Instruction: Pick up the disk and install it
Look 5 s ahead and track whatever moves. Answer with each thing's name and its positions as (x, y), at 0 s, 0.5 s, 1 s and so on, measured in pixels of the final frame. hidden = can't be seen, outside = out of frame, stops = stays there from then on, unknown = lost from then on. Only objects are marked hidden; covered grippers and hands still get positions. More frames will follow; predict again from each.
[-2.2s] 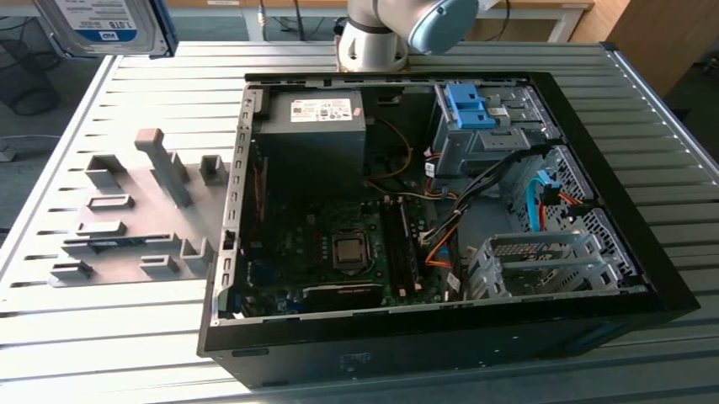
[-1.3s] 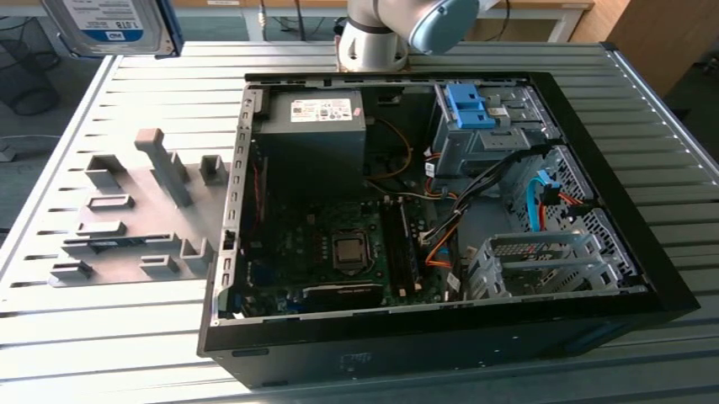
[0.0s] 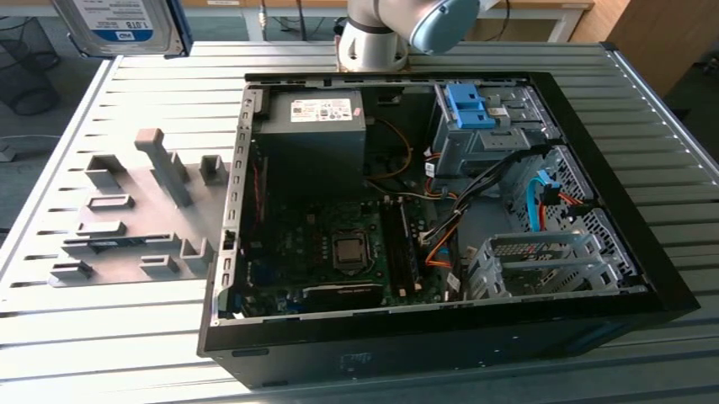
hard disk drive in blue caddy: (122, 22) (125, 22) (128, 22) (132, 22) (135, 22) (138, 22) (140, 22) (144, 22) (147, 22) stops

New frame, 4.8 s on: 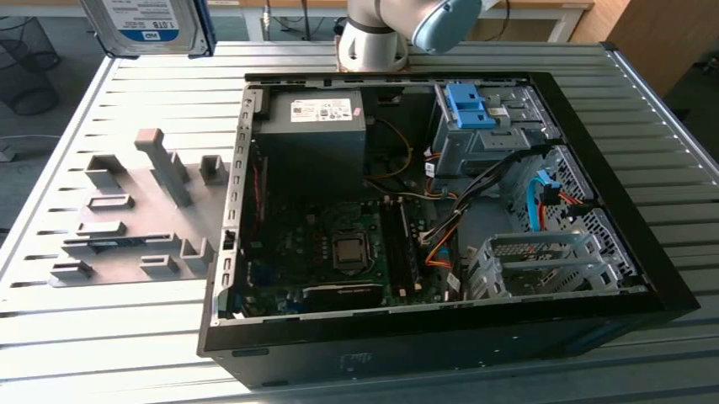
hard disk drive in blue caddy: (151, 22) (153, 22) (155, 22) (159, 22) (162, 22) (165, 22) (169, 22) (171, 22) (174, 22) stops

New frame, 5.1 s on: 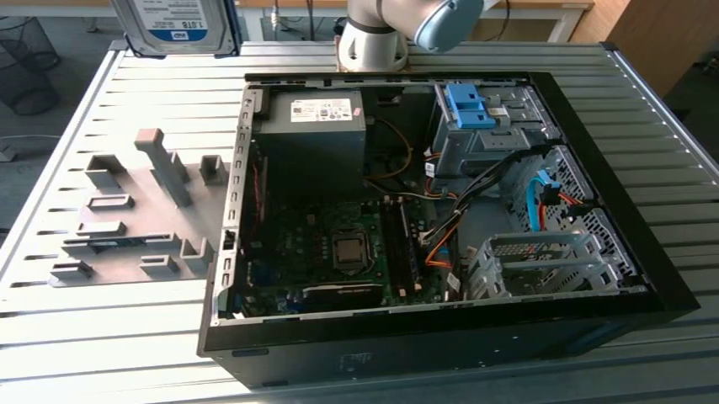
hard disk drive in blue caddy: (179, 22) (181, 22) (183, 22) (186, 22) (189, 22) (191, 22) (193, 22) (197, 22) (199, 22) stops

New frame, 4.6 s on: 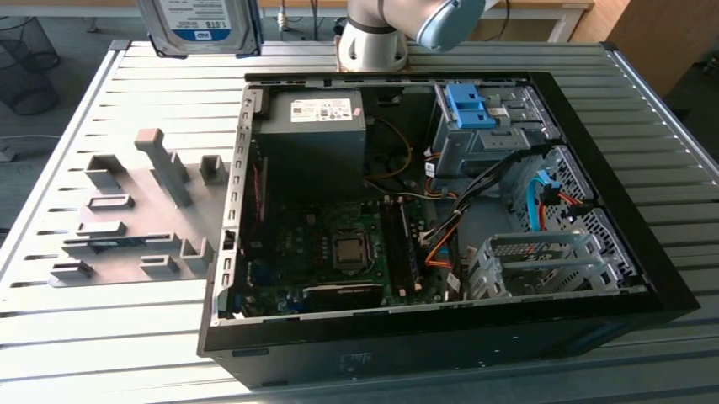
hard disk drive in blue caddy: (201, 22) (203, 22) (204, 22) (206, 22) (207, 22) (209, 22) (211, 22) (214, 22) (216, 22) stops

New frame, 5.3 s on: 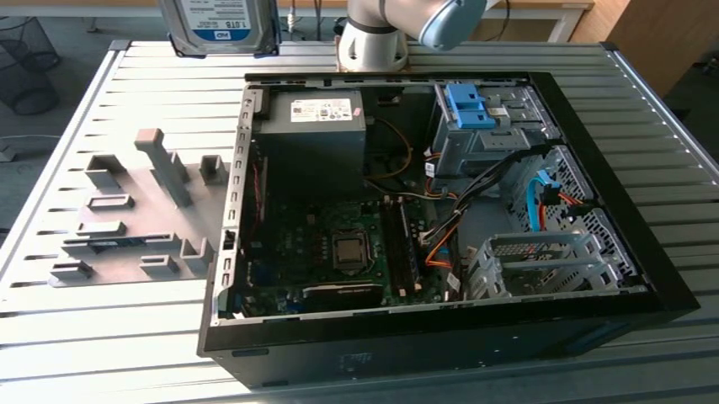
hard disk drive in blue caddy: (221, 22) (225, 22) (229, 22) (231, 22) (234, 22) (237, 22) (240, 22) (244, 22) (245, 22) stops

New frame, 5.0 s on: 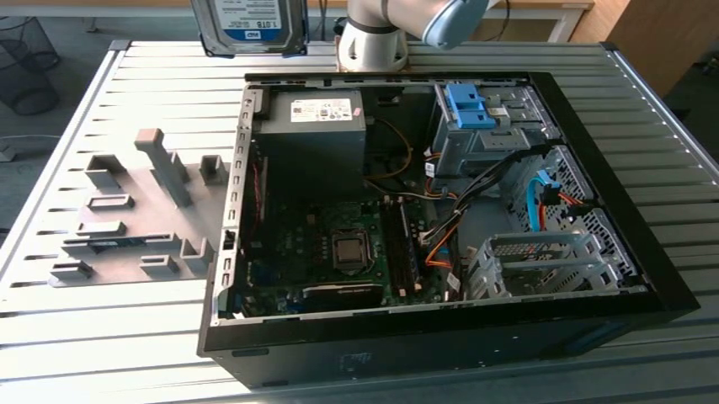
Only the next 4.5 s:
hard disk drive in blue caddy: (250, 22) (252, 22) (258, 22) (263, 23) (266, 24) (266, 27) (265, 30) (267, 31) (277, 32) (292, 33)

